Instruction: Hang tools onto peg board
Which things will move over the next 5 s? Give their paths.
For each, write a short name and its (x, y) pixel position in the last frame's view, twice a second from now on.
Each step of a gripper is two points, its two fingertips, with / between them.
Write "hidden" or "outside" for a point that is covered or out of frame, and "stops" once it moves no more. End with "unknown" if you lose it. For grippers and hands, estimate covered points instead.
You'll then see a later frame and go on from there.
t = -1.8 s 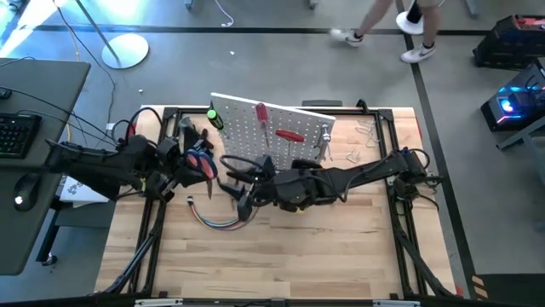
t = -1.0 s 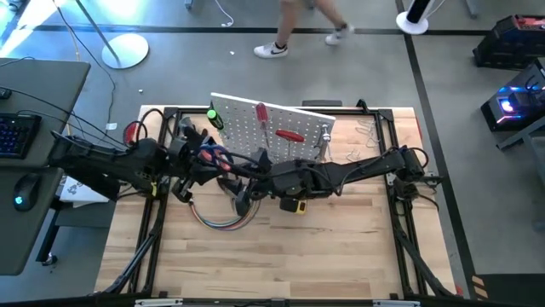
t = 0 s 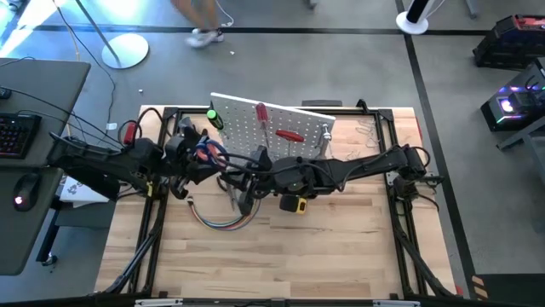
red and blue scissors: (216, 159) (218, 167) (220, 175) (224, 176) (231, 168) (231, 167) (226, 171) (226, 171) (230, 163) (234, 155) (234, 149)
robot's left gripper: (225, 164)/(223, 166) (205, 153)/(200, 160) (196, 154)/(191, 159) (180, 155)/(172, 161) (180, 156)/(174, 161) (184, 156)/(179, 161) (185, 150)/(180, 154) (183, 146)/(179, 149) (185, 145)/(182, 148) (191, 154)/(189, 158) (192, 155)/(190, 159)
robot's right gripper: (222, 178)/(222, 177) (232, 177)/(232, 176) (226, 182)/(226, 181) (229, 198)/(229, 197) (239, 189)/(240, 189) (223, 173)/(224, 172) (236, 179)/(236, 178) (268, 191)/(268, 190) (251, 189)/(251, 187) (239, 160)/(239, 159) (241, 150)/(241, 149)

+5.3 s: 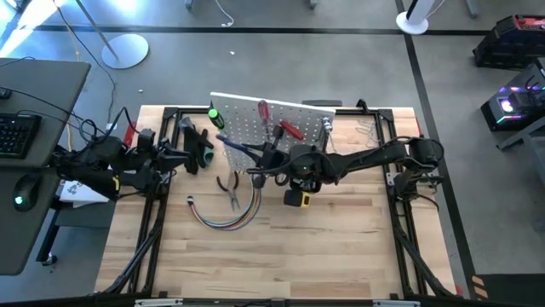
red and blue scissors: (234, 146) (233, 143) (233, 142) (233, 142) (234, 141) (236, 136) (246, 133) (251, 136) stops
black and yellow tape measure: (296, 199) (297, 193) (297, 192) (297, 192) (298, 190) (300, 188) stops
red T-handle hex key: (291, 132) (292, 126) (292, 125) (292, 125) (293, 124) (293, 122) (294, 120) (294, 120) (294, 120) (295, 119) (298, 117)
robot's left gripper: (192, 156)/(191, 159) (195, 167)/(192, 170) (225, 161)/(225, 161) (233, 144)/(233, 144) (241, 145)/(241, 145) (240, 139)/(240, 139) (250, 137)/(250, 137) (248, 135)/(248, 135) (246, 134)/(246, 134) (244, 142)/(244, 142) (242, 155)/(242, 155)
robot's right gripper: (241, 147)/(242, 146) (243, 143)/(243, 142) (242, 143)/(243, 142) (243, 143)/(243, 141) (242, 143)/(243, 141) (242, 143)/(243, 141) (244, 141)/(246, 137) (243, 142)/(247, 136) (247, 138)/(250, 132) (249, 136)/(252, 129) (248, 130)/(253, 124)

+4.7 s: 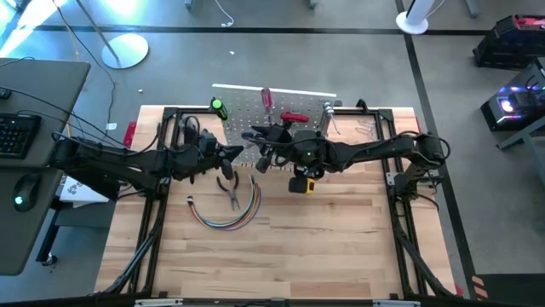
robot's left gripper: (243, 148)/(243, 148) (242, 155)/(242, 155) (230, 155)/(230, 155) (220, 168)/(220, 168) (199, 196)/(199, 196) (197, 206)/(197, 206) (217, 211)/(217, 217) (221, 190)/(223, 200) (224, 182)/(219, 192) (218, 184)/(213, 193) (218, 189)/(217, 190)
robot's right gripper: (247, 135)/(251, 129) (249, 125)/(253, 119) (244, 139)/(248, 132) (242, 166)/(244, 159) (245, 191)/(247, 184) (257, 220)/(260, 215) (263, 230)/(266, 225) (301, 252)/(303, 246) (301, 252)/(303, 246) (296, 242)/(299, 237) (294, 243)/(297, 237)

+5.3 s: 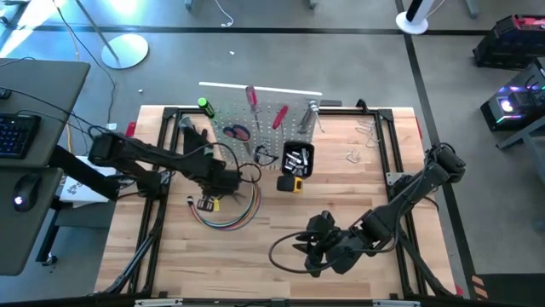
red and blue scissors: (239, 137) (239, 137) (239, 137) (239, 137) (239, 137) (239, 137) (239, 137) (239, 137) (239, 137) (237, 138) (228, 143)
needle-nose pliers: (231, 188) (231, 189) (232, 189) (232, 188) (231, 189) (226, 194) (221, 200) (219, 202) (217, 205) (215, 207) hidden
white pegboard: (261, 126) (261, 126) (261, 126) (261, 126) (261, 126) (261, 126) (261, 126) (261, 126) (261, 126) (258, 127) (248, 131)
red T-handle hex key: (280, 119) (280, 119) (280, 119) (280, 119) (280, 119) (280, 119) (280, 119) (280, 119) (280, 119) (278, 120) (268, 124)
robot's left gripper: (215, 190)/(215, 190) (220, 191)/(220, 191) (225, 191)/(225, 199) (229, 187)/(229, 197) (226, 195)/(226, 195) (224, 199)/(224, 199) (220, 197)/(220, 198) (218, 193)/(214, 204) (217, 198)/(216, 207) (217, 202)/(217, 203) (213, 203)/(213, 204)

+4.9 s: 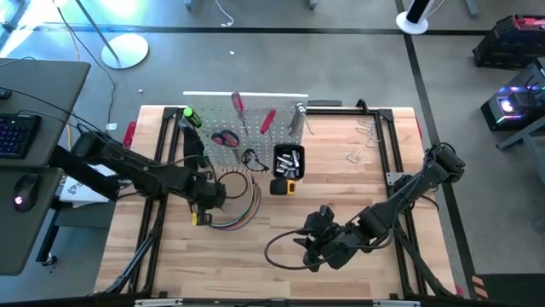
needle-nose pliers: hidden (218, 207) (226, 211) (236, 217) (245, 218) (250, 215) (256, 211) (255, 211) (255, 207) (266, 185) (282, 131)
robot's left gripper: (213, 203)/(213, 203) (232, 210)/(232, 211) (235, 216)/(235, 216) (236, 220)/(236, 220) (240, 228)/(240, 229) (258, 221)/(257, 222) (261, 213)/(260, 213) (260, 214)/(260, 214) (259, 210)/(255, 214) (237, 168)/(235, 176) (247, 145)/(243, 151)
robot's right gripper: (293, 239)/(296, 232) (293, 238)/(295, 232) (291, 237)/(293, 230) (272, 217)/(274, 210) (259, 211)/(259, 197) (259, 214)/(257, 200) (260, 215)/(257, 203) (259, 210)/(258, 209) (259, 209)/(259, 208) (270, 185)/(270, 183) (291, 122)/(291, 121)

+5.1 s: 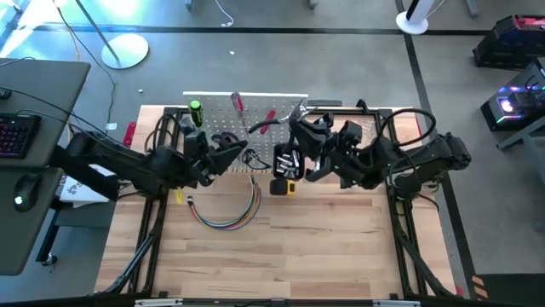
needle-nose pliers: (285, 122) (289, 121) (289, 123) (284, 134) (288, 147) (286, 159) (280, 202) (274, 251) (266, 266) (263, 262) (263, 263)
robot's left gripper: (247, 143)/(242, 149) (251, 156)/(246, 163) (259, 151)/(258, 161) (269, 162)/(267, 171) (262, 178)/(258, 188) (238, 186)/(233, 195) (221, 235)/(213, 243) (228, 266)/(226, 275) (248, 258)/(244, 267) (258, 244)/(254, 256) (269, 243)/(266, 254)
robot's right gripper: (291, 122)/(291, 121) (306, 118)/(306, 117) (304, 118)/(303, 118) (295, 124)/(294, 124) (299, 139)/(299, 138) (300, 150)/(300, 149) (268, 197)/(268, 196) (273, 244)/(273, 242) (266, 264)/(266, 263) (261, 255)/(261, 254) (260, 256)/(260, 255)

